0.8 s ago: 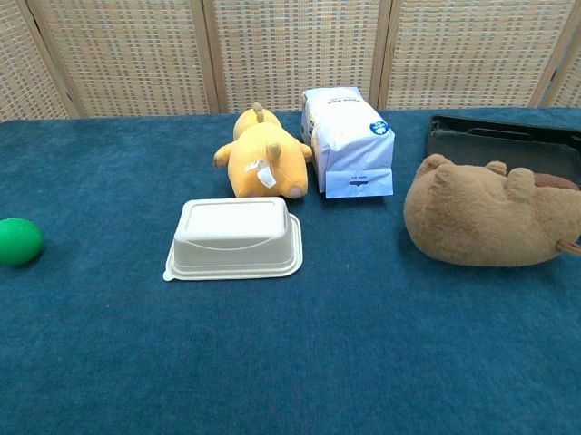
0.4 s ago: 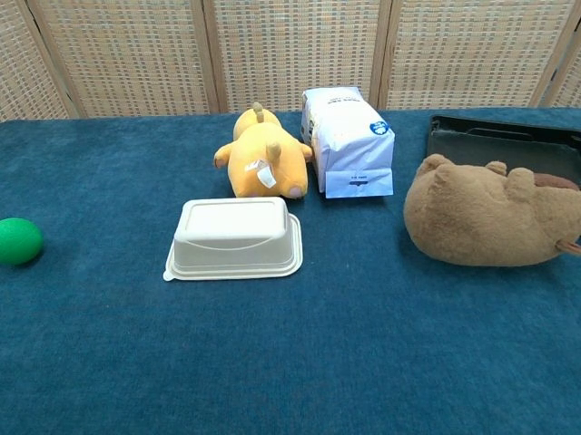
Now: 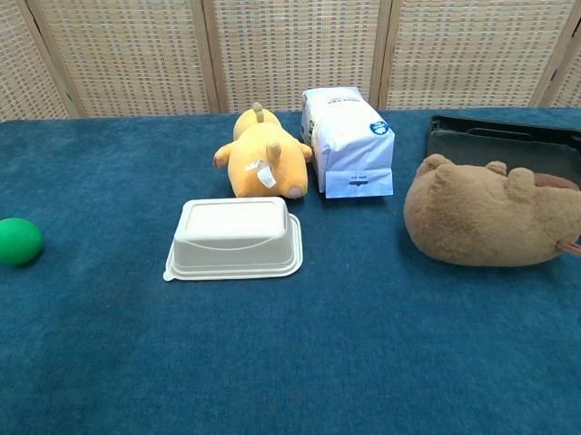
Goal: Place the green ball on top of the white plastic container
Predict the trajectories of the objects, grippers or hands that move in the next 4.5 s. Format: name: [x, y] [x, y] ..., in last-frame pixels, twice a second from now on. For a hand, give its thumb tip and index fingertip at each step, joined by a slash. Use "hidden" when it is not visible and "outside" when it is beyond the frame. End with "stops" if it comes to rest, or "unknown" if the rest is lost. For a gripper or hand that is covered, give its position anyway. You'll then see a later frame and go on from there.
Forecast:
green ball: [17, 241] [17, 241] [14, 233] [31, 210] [139, 145] [206, 179] [221, 194] [220, 197] [213, 199] [195, 202]
five-fingered robot hand: outside [2, 266]/[56, 186] [5, 257]/[44, 196] [29, 234]/[52, 191] [140, 173]/[166, 127] [204, 207]/[230, 164] [216, 223]/[249, 180] [206, 209]/[249, 153] [195, 193]/[246, 125] outside

